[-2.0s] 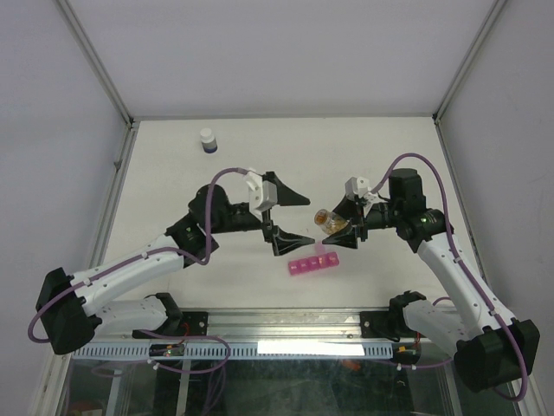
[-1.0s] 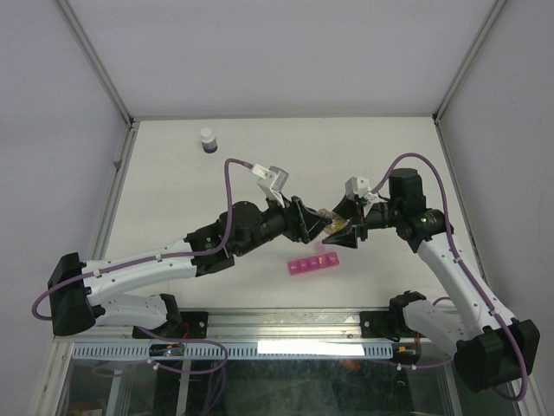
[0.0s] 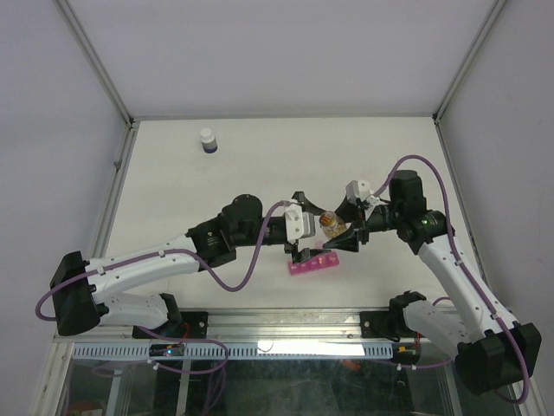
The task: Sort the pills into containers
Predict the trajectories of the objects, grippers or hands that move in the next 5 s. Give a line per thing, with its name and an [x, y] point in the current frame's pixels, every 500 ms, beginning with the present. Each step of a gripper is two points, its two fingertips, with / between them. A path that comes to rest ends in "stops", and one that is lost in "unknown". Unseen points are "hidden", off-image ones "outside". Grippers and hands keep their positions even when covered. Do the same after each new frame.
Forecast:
clear pill bottle with amber pills: [333, 224] [333, 221] [333, 221] [334, 220] [334, 219] [331, 217] [309, 206] [259, 170] [251, 140] [253, 134] [253, 134]
robot's left gripper: [328, 216]/[332, 251] [313, 203]/[326, 237] [322, 206]/[334, 223] [328, 208]/[336, 219] [329, 209]/[338, 221] [331, 212]/[336, 220] [294, 189]/[303, 195] [246, 152]/[256, 152] [238, 132]/[257, 132] [237, 133]/[263, 138] [295, 230]/[302, 264]
robot's right gripper: [323, 243]/[320, 226] [323, 239]/[321, 222] [323, 239]/[321, 222] [323, 239]/[321, 222] [323, 239]/[322, 221] [323, 242]/[322, 217] [325, 234]/[328, 203] [329, 228]/[334, 197] [328, 228]/[334, 197] [327, 231]/[332, 201] [327, 231]/[332, 212]

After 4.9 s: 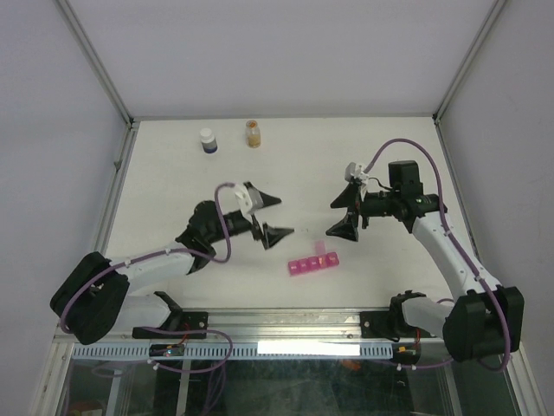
pink pill organizer: [313, 263] [313, 263] [313, 263] [313, 261] [315, 262] [315, 262] [316, 262] [317, 263] [318, 263] [318, 263] [317, 237]
robot's left gripper: [280, 199]/[293, 227] [296, 242]/[303, 273] [300, 248]/[308, 274] [303, 255]/[308, 270] [305, 257]/[309, 269] stops
robot's right gripper: [326, 231]/[330, 206] [328, 229]/[334, 216] [329, 230]/[333, 224] [327, 231]/[329, 229] [326, 234]/[327, 233] [322, 237]/[322, 237] [321, 249]/[321, 248] [327, 258]/[327, 258] [326, 253]/[327, 253] [325, 258]/[325, 258] [332, 241]/[332, 241]

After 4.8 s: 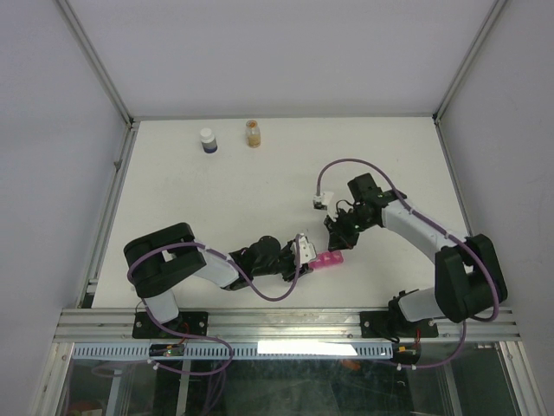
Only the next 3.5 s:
pink pill organizer: [319, 262] [315, 209] [312, 156] [307, 149] stops
robot's left gripper: [309, 257]/[313, 269] [307, 243]/[311, 255] [306, 164]/[313, 173] [295, 145]/[303, 152] [290, 138]/[310, 151] [246, 109]/[268, 130] [217, 138]/[239, 161] [221, 146]/[243, 166]
robot's right gripper: [329, 250]/[329, 250] [342, 229]/[342, 228] [357, 204]/[358, 203] [359, 202]/[361, 201] [362, 204]/[370, 197] [383, 163]/[415, 148] [399, 140]/[436, 130] [392, 137]/[426, 127]

